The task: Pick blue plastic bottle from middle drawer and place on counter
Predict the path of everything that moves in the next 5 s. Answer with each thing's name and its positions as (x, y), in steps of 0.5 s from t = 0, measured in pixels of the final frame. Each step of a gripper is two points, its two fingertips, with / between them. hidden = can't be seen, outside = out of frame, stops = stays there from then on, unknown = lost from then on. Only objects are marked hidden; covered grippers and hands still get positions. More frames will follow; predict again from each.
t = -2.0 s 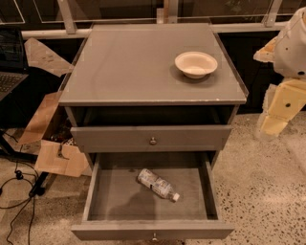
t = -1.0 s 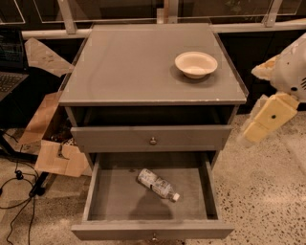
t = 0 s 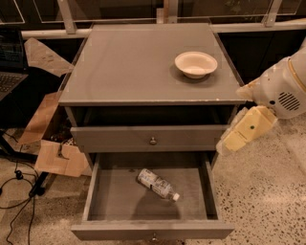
robot gripper with yellow fingers: (223, 152)/(220, 145) (212, 161)/(210, 155) (198, 170)/(197, 164) (193, 174)/(191, 169) (192, 177)/(191, 171) (189, 182)/(187, 177) (185, 184)/(183, 179) (181, 187)/(181, 182) (179, 189)/(179, 185) (179, 191)/(179, 187) (177, 192)/(177, 188)

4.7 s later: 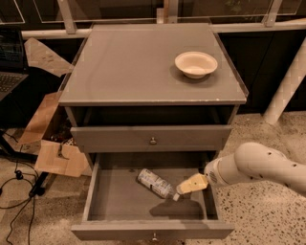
robot gripper with yellow fingers: (179, 191)/(179, 188) (176, 192)/(176, 188) (172, 191)/(173, 187) (167, 191)/(169, 187) (166, 194)/(169, 189) (164, 194)/(166, 189) (160, 193)/(164, 187) (156, 193)/(163, 185) (155, 194)/(163, 184) (157, 193)/(164, 184) (159, 192)/(166, 183)

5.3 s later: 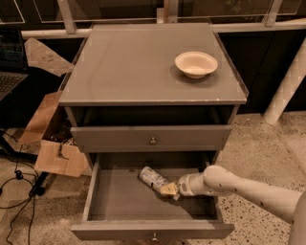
clear plastic bottle with blue label: (158, 183) (158, 183) (158, 183) (159, 181) (160, 180) (161, 178) (161, 175) (158, 174) (156, 175) (152, 175) (144, 170)
robot gripper with yellow fingers: (160, 191)/(167, 183) (160, 191)/(167, 183) (160, 191)/(167, 183) (161, 190)/(168, 182) (163, 189)/(170, 180) (164, 187)/(171, 178) (164, 185)/(172, 176) (162, 184)/(171, 173) (161, 184)/(169, 173) (158, 184)/(165, 171) (152, 178)/(159, 164)

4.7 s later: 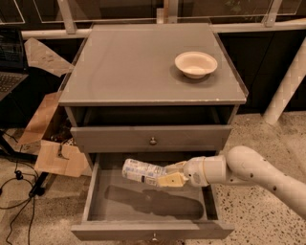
clear plastic bottle with blue label: (150, 174) (142, 168) (136, 161) (130, 153) (125, 145) (118, 135) (112, 119) (117, 102) (121, 89) (124, 81) (124, 76)
robot gripper with yellow fingers: (156, 182)/(163, 169) (150, 177)/(157, 162) (144, 169)/(152, 153) (139, 162)/(147, 144) (135, 154)/(143, 135) (129, 143)/(138, 123) (124, 128)/(133, 106) (127, 111)/(138, 91) (129, 100)/(142, 81) (130, 92)/(144, 74) (130, 86)/(142, 68)

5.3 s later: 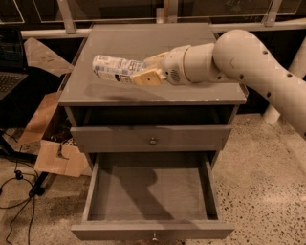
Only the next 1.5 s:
clear plastic bottle with blue label: (125, 70) (127, 65) (129, 64) (130, 64)
robot gripper with yellow fingers: (131, 79)/(143, 63) (133, 73)/(143, 57) (134, 71)/(144, 56) (135, 72)/(145, 57)

